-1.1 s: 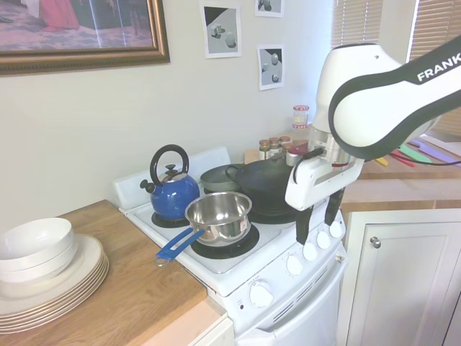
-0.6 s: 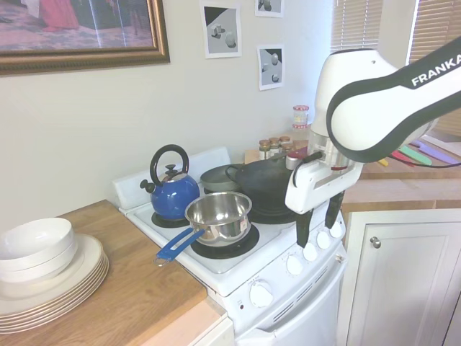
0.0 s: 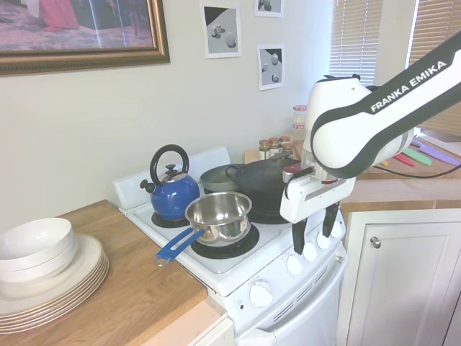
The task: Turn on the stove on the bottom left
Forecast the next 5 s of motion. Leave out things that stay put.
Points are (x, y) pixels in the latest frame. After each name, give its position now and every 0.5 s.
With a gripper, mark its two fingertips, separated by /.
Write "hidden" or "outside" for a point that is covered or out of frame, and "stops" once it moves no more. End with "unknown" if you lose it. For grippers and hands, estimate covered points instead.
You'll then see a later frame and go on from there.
gripper: (325, 236)/(302, 249) (324, 240)/(302, 252) (325, 243)/(303, 255) (322, 244)/(304, 254) (317, 248)/(309, 252) (312, 250)/(312, 250) (310, 255)/(310, 255) (306, 261)/(306, 261) (305, 258)/(305, 258) (304, 261)/(304, 261) (299, 256)/(299, 256)

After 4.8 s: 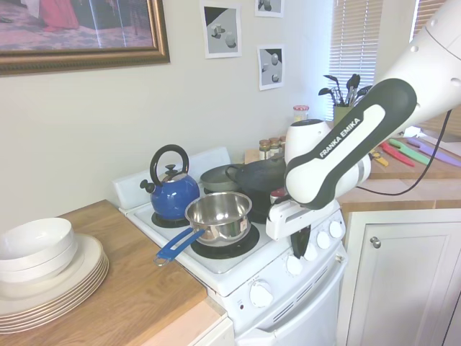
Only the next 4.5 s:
gripper: (299, 256)/(299, 256) (297, 258)/(297, 258) (296, 258)/(296, 258) (290, 263)/(290, 263) (293, 273)/(293, 273) (294, 277)/(294, 277) (293, 278)/(293, 278) (281, 286)/(281, 286) (295, 283)/(295, 283) (312, 287)/(312, 287)

